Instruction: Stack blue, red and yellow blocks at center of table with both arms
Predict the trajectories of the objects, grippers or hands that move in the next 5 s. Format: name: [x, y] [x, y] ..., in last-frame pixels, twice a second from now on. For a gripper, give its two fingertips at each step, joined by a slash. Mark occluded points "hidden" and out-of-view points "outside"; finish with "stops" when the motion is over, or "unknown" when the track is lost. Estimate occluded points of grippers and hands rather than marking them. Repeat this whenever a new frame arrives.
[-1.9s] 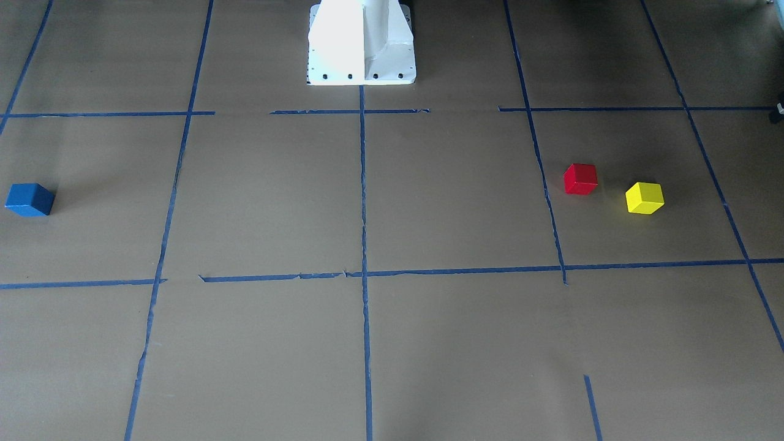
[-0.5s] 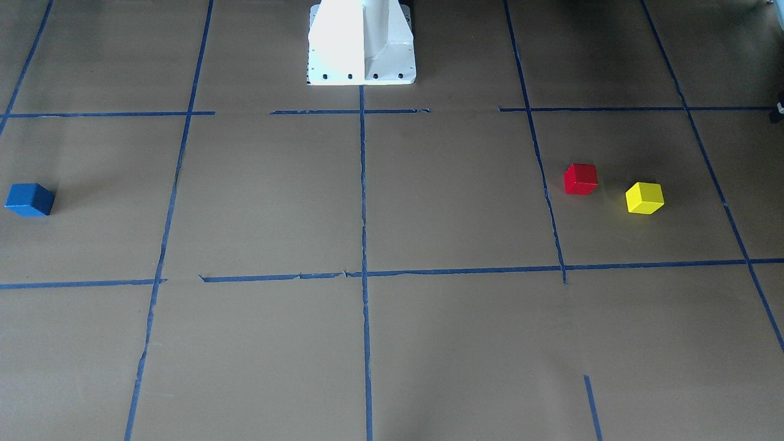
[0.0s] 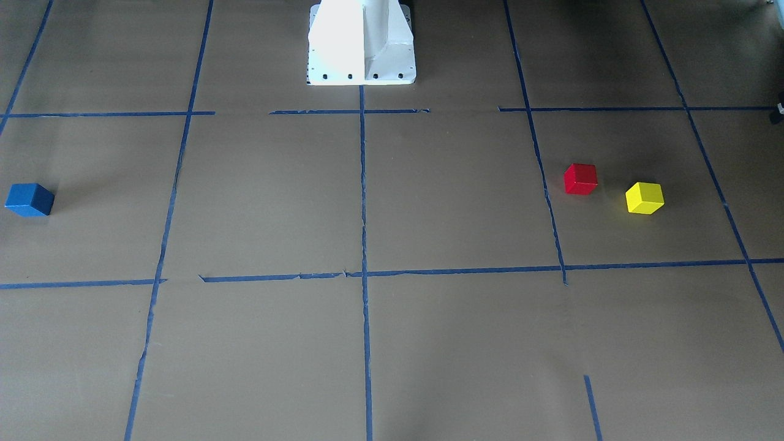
blue block: [29, 200] [29, 200] [29, 200] [38, 201] [65, 204] [93, 207] [139, 209] [233, 209] [327, 209] [365, 209] [365, 209]
robot's left gripper: outside/[771, 122] outside/[771, 121] outside/[771, 122] outside/[771, 122] outside/[771, 122] outside/[771, 122] outside/[772, 124] outside/[771, 124] outside/[771, 123] outside/[770, 123] [746, 154]/[703, 145]
robot's right gripper: outside outside [33, 190]/outside [41, 198]/outside [44, 196]/[0, 199] [57, 200]/[30, 203] [230, 199]/[206, 201] [349, 202]/[325, 200] [373, 207]/[349, 206] [382, 200]/[341, 202] [341, 177]/[295, 183]

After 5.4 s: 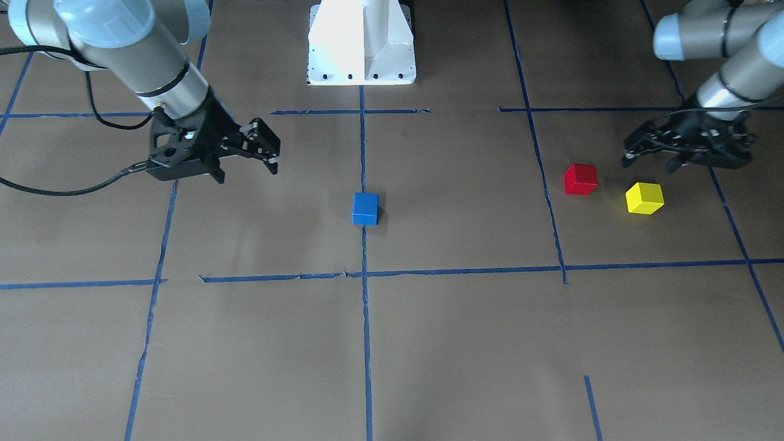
red block: [581, 179] [581, 179] [580, 179] [578, 180] [537, 189] [484, 194] [426, 197] [369, 200] stops
robot's left gripper: [666, 170]/[626, 164] [605, 172]/[567, 168] [594, 176]/[558, 173] [585, 178]/[563, 176] [541, 189]/[517, 187] [448, 176]/[422, 174] [390, 190]/[363, 188] [379, 195]/[352, 193] [382, 196]/[346, 193] [412, 189]/[365, 182] [571, 187]/[522, 174]
robot's right gripper: [274, 170]/[226, 179] [255, 175]/[207, 184] [252, 178]/[204, 187] [248, 178]/[200, 187] [185, 180]/[135, 190] [109, 185]/[55, 197] [94, 184]/[39, 196] stops

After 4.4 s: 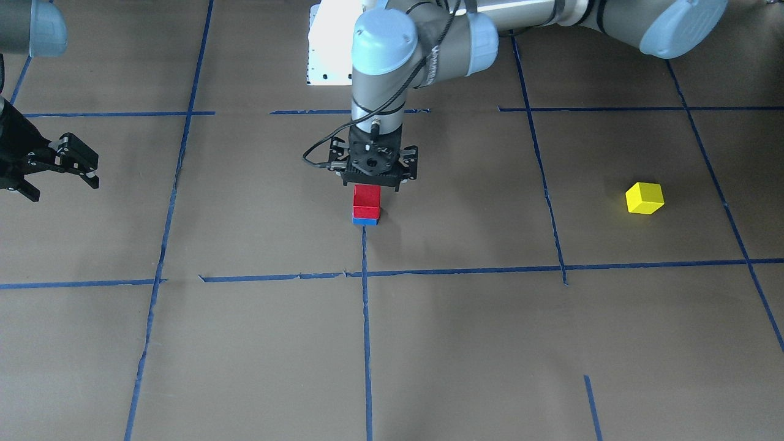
yellow block: [644, 197] [644, 197] [644, 197] [644, 197] [644, 197] [644, 197] [636, 197] [600, 194] [492, 189] [385, 183] [370, 186]
robot's left gripper: [393, 189]/[347, 184] [524, 187]/[475, 175] [673, 186]/[625, 174] [690, 199]/[646, 195] [686, 213]/[645, 210] [667, 207]/[628, 202] [651, 201]/[623, 197] [617, 192]/[592, 189] [469, 156]/[441, 154] [392, 180]/[364, 180] [378, 189]/[351, 189]

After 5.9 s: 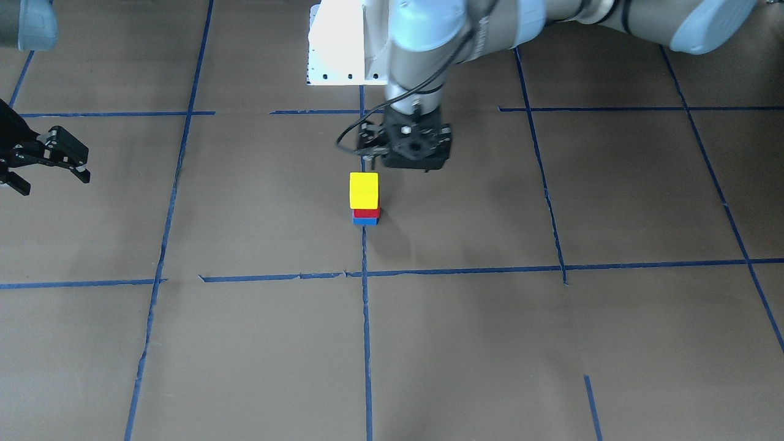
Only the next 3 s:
robot's left gripper: [422, 170]/[374, 168] [588, 162]/[538, 150] [775, 154]/[723, 139] outside/[767, 130] outside/[774, 126] outside outside
robot's right gripper: [84, 179]/[29, 190] [6, 187]/outside outside outside outside outside outside

